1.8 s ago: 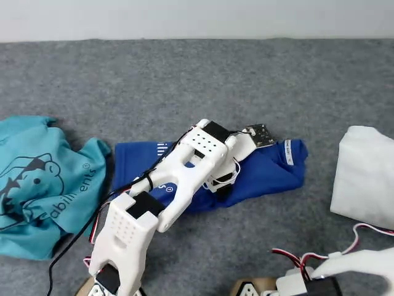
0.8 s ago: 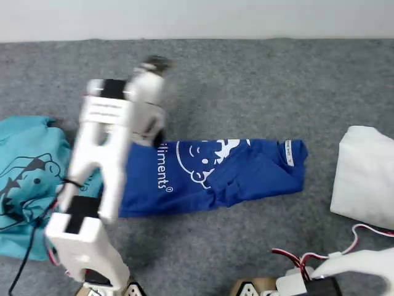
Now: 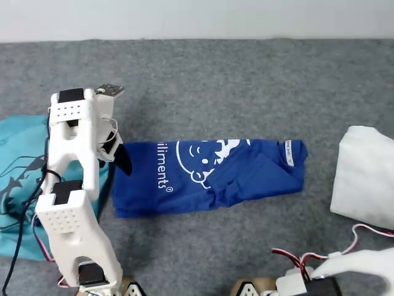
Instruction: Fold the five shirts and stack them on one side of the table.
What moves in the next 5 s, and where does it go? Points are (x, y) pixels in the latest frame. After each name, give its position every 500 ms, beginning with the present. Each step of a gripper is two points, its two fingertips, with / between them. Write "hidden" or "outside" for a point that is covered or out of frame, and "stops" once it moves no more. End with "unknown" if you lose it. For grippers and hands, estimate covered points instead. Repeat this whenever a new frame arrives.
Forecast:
blue printed shirt: (209, 176) (209, 176) (209, 176) (209, 176) (209, 176) (209, 176) (209, 176) (209, 175) (217, 172) (239, 171) (251, 168)
left gripper: (129, 175)/(102, 169) (139, 175)/(110, 169) (130, 183)/(105, 178) (128, 170)/(104, 165) (134, 177)/(108, 172) (139, 189)/(111, 183) (138, 192)/(113, 185) (133, 191)/(124, 187) (147, 166)/(141, 163) (200, 169)/(195, 165) (250, 169)/(245, 166)

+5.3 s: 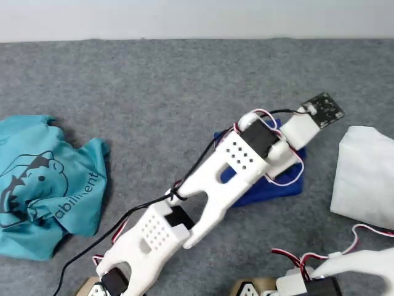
blue printed shirt: (256, 165) (255, 171) (255, 175) (254, 180) stops
left gripper: (278, 168)/(274, 165) (292, 178)/(287, 175) (294, 195)/(287, 192) (296, 212)/(287, 208) (292, 219)/(279, 213) (272, 216)/(258, 213) (251, 212)/(237, 214) (190, 193)/(177, 195) (128, 174)/(118, 176) (80, 160)/(71, 162) (83, 165)/(75, 167)

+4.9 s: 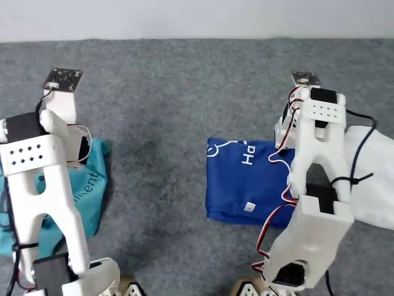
blue printed shirt: (254, 183) (254, 183) (258, 176) (260, 170) (260, 170) (258, 171) (251, 171) (254, 159) (257, 151) stops
right gripper: (284, 154)/(302, 157) (286, 154)/(297, 156) (293, 147)/(302, 149) (296, 144)/(305, 146) (282, 155)/(298, 158) (272, 170)/(288, 171) (267, 168)/(281, 166) (272, 149)/(282, 145) (274, 128)/(288, 125) (268, 129)/(290, 130) (261, 142)/(289, 146)

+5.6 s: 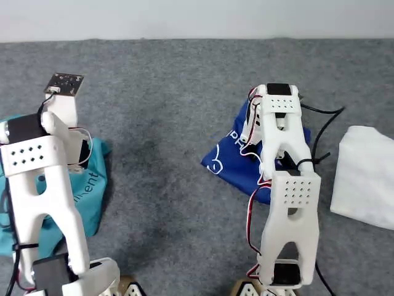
blue printed shirt: (257, 150) (259, 148) (293, 145) (341, 161) (373, 178) (375, 182) stops
left gripper: (84, 169)/(76, 171) (84, 169)/(76, 171) (84, 169)/(76, 171) (84, 169)/(76, 171) (84, 169)/(76, 171) (84, 169)/(76, 171) (84, 169)/(76, 171) (84, 169)/(76, 171) (84, 169)/(76, 171) (85, 177)/(74, 178) (86, 192)/(72, 190)
right gripper: (252, 157)/(288, 165) (265, 154)/(275, 157) (299, 139)/(307, 141) (354, 157)/(361, 160) (387, 187)/(393, 191) (386, 190)/(393, 198) (375, 175)/(387, 184) (369, 170)/(380, 177) (370, 167)/(380, 174) (359, 173)/(369, 179) (339, 186)/(349, 190)

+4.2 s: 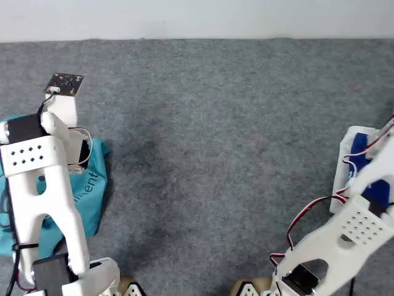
teal printed shirt: (47, 186) (47, 186) (47, 186) (47, 186) (47, 186) (47, 186) (47, 182) (86, 175) (151, 165) (179, 164) (182, 167)
left gripper: (84, 169)/(76, 171) (85, 183)/(73, 183) (86, 197)/(71, 195) (82, 204)/(64, 200) (74, 205)/(53, 201) (65, 201)/(45, 197) (57, 175)/(48, 174) (106, 162)/(101, 162) (192, 157)/(187, 155) (210, 176)/(199, 173) (179, 213)/(163, 206)
right gripper: (371, 165)/(382, 172) (351, 178)/(361, 183) (332, 191)/(341, 195) (322, 199)/(331, 201) (320, 202)/(329, 205) (317, 205)/(327, 208) (315, 207)/(325, 211) stops

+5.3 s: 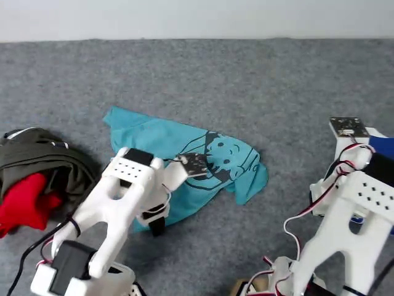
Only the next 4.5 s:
teal printed shirt: (182, 167) (186, 159) (190, 151) stops
left gripper: (158, 236)/(140, 225) (147, 193)/(135, 187) (135, 150)/(129, 149) (128, 135)/(112, 131) (114, 133)/(98, 129) (107, 135)/(91, 133) (100, 138)/(84, 136) (92, 141)/(77, 139) stops
right gripper: (315, 208)/(324, 212) (315, 208)/(324, 212) (315, 208)/(324, 212) (297, 208)/(308, 209) (255, 201)/(269, 196) (241, 196)/(254, 195) (226, 192)/(239, 194) (211, 187)/(224, 192) (219, 180)/(228, 184) (226, 174)/(233, 175)

